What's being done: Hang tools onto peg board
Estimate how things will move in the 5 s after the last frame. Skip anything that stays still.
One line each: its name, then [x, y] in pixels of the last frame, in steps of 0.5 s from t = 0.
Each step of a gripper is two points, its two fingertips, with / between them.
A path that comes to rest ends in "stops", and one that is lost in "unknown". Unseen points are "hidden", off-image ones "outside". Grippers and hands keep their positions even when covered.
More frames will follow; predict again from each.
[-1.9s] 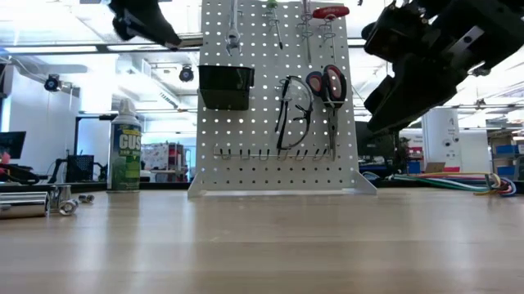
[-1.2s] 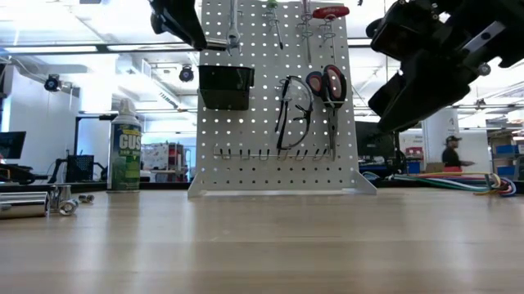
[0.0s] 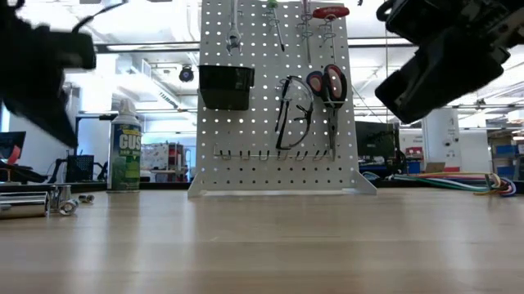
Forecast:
small chrome socket: [86, 198] [86, 198] [86, 198] [86, 198] [88, 198] [91, 198] [93, 198] [115, 162] [158, 38] hidden hidden
robot's left gripper: [73, 143]/[72, 139] [57, 183]/[50, 190] [81, 179]/[72, 186] [84, 191]/[76, 199] [86, 198]/[80, 205] [87, 205]/[81, 211] [85, 206]/[85, 207] [119, 165]/[119, 165] [167, 44]/[167, 43] outside [212, 42]/[214, 38]
robot's right gripper: [406, 114]/[406, 114] [404, 110]/[404, 110] [399, 101]/[399, 101] [400, 102]/[400, 102] [403, 107]/[403, 107] [405, 110]/[405, 110] [388, 129]/[388, 129] [379, 85]/[379, 85] [374, 78]/[374, 78] [380, 108]/[380, 108] [397, 145]/[397, 145]

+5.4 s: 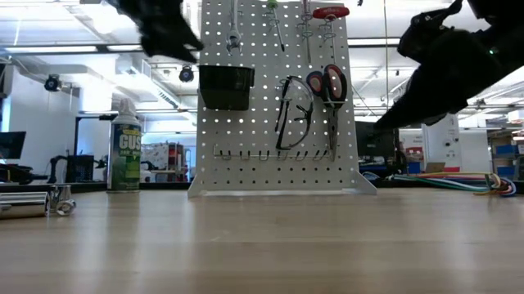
robot's left gripper: [196, 59]/[202, 47] [88, 73]/[87, 56] outside outside outside outside outside outside [27, 135]/[27, 135] outside outside
robot's right gripper: [375, 129]/[375, 129] [375, 154]/[375, 154] [355, 130]/[355, 130] [355, 129]/[355, 129] [355, 129]/[355, 129] [358, 131]/[358, 131] [358, 131]/[358, 131] [357, 130]/[357, 130] stops

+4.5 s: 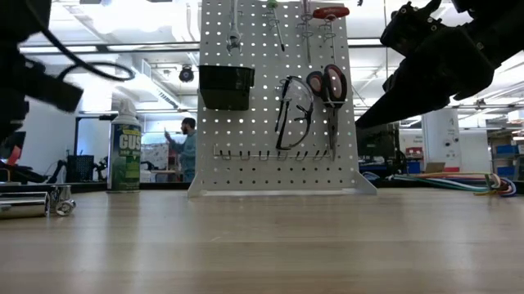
small chrome socket: hidden hidden hidden [73, 148] [137, 62] [178, 36] hidden hidden hidden hidden hidden
robot's left gripper: outside outside outside [79, 154]/[80, 154] [144, 50]/[146, 47] [180, 36]/[182, 35] [214, 50]/[217, 47] [197, 54]/[208, 43] [131, 51]/[136, 37] [82, 144]/[79, 133] [34, 200]/[23, 188]
robot's right gripper: [358, 125]/[358, 125] [358, 126]/[358, 126] [357, 125]/[357, 125] [357, 124]/[357, 124] [357, 125]/[357, 125] [356, 123]/[356, 123] [356, 124]/[356, 124] [357, 125]/[357, 125] [356, 123]/[356, 123] [346, 104]/[346, 104] [341, 100]/[341, 100]

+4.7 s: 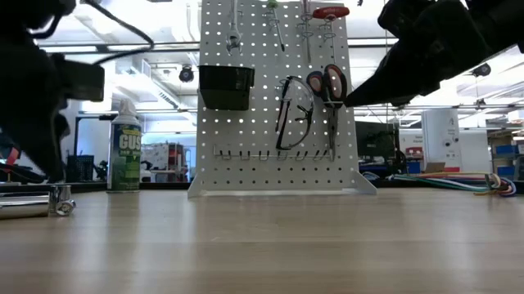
large deep chrome socket: [19, 206] [22, 205] [25, 203] [62, 133] [190, 40] [224, 44] hidden hidden hidden hidden hidden
short wide chrome socket: [61, 198] [64, 198] [68, 198] [87, 197] [87, 197] [87, 197] [87, 197] [87, 197] [87, 197] [73, 198] [15, 202]
robot's left gripper: [58, 178]/[52, 171] [25, 212]/[10, 202] [37, 223]/[32, 224] [80, 143]/[77, 141] [199, 37]/[202, 35] [228, 37]/[231, 35] [223, 47]/[234, 39] [165, 70]/[167, 61] [126, 87]/[130, 80] [96, 177]/[103, 186] [88, 203]/[91, 208]
robot's right gripper: [345, 103]/[345, 103] [336, 98]/[336, 98] [330, 88]/[330, 88] [330, 88]/[330, 88] [334, 87]/[334, 87] [341, 99]/[341, 99] stops

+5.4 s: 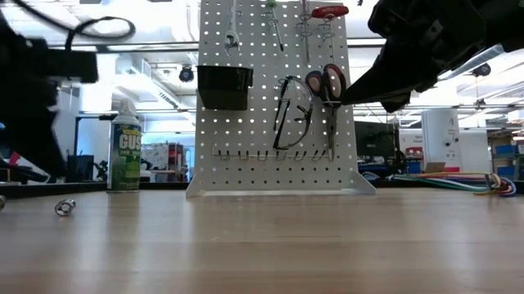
short wide chrome socket: [0, 203] [1, 203] hidden hidden hidden [2, 203] [13, 202] [35, 201] [59, 200] [81, 198] [96, 198]
small chrome socket: hidden hidden hidden hidden [155, 70] [179, 39] [200, 42] hidden hidden hidden hidden
robot's left gripper: [63, 173]/[63, 174] [12, 173]/[9, 175] [4, 204]/[3, 208] [9, 207]/[9, 208] [96, 146]/[97, 144] [184, 36]/[188, 32] [207, 44]/[214, 39] [170, 53]/[176, 46] [72, 116]/[43, 114] [79, 169]/[50, 177] [107, 196]/[85, 208]
robot's right gripper: [342, 101]/[342, 101] [338, 93]/[338, 93] [337, 92]/[337, 92] [337, 92]/[337, 92] [335, 87]/[335, 87] [336, 89]/[336, 89] [324, 71]/[324, 71] [309, 52]/[309, 56] [284, 117]/[287, 121] [286, 105]/[286, 109] [290, 106]/[288, 111]

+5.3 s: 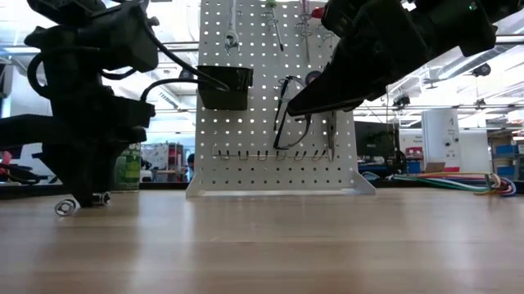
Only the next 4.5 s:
short wide chrome socket: [99, 198] [115, 160] hidden hidden hidden hidden hidden hidden hidden hidden
chrome socket: hidden hidden hidden hidden hidden hidden hidden hidden [42, 154] [171, 52]
robot's left gripper: [103, 202]/[90, 206] [114, 166]/[110, 166] [190, 31]/[190, 29] [217, 40]/[219, 38] [199, 55]/[208, 48] [55, 51]/[33, 17] outside outside [43, 149]/[39, 150] [181, 40]/[182, 39]
robot's right gripper: [290, 108]/[289, 112] [291, 111]/[291, 113] [291, 111]/[291, 113] [287, 111]/[288, 114] [274, 96]/[279, 107] [203, 84]/[211, 98] [199, 77]/[207, 88] [207, 81]/[212, 88] [228, 55]/[229, 59] [262, 55]/[263, 56]

